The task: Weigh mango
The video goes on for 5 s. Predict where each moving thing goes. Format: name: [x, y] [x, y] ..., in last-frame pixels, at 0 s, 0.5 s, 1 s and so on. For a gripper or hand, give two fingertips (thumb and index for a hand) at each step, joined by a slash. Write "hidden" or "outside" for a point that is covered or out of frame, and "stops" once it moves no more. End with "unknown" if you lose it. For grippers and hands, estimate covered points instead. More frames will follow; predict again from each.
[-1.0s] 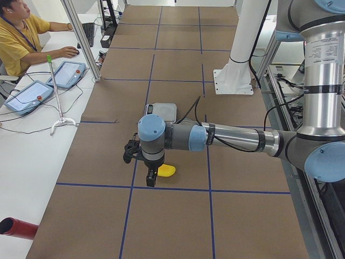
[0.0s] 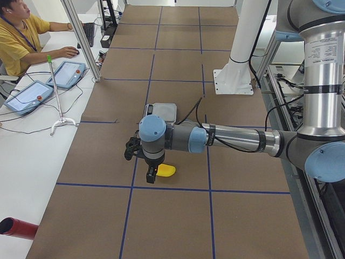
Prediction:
yellow mango: [164, 170] [164, 170] [164, 170] [164, 170] [162, 151] [159, 130] [159, 115] [162, 109] [164, 106] hidden hidden
black robot gripper: [150, 183]/[153, 172] [151, 180]/[153, 170] [154, 178]/[156, 169] [158, 178]/[160, 168] [158, 158]/[159, 149] [158, 136]/[158, 128] [159, 121]/[159, 113] [162, 115]/[162, 108] [159, 117]/[159, 109] [146, 127]/[148, 119] [134, 137]/[137, 129]
human hand on the left: [73, 29]/[77, 27] [71, 26]/[72, 23] [60, 32]/[63, 29] [45, 43]/[49, 41] [44, 45]/[48, 43] [44, 46]/[47, 44] [44, 46]/[47, 44] [44, 46]/[47, 44] [48, 43]/[51, 41] [58, 37]/[62, 35] [67, 30]/[72, 28]

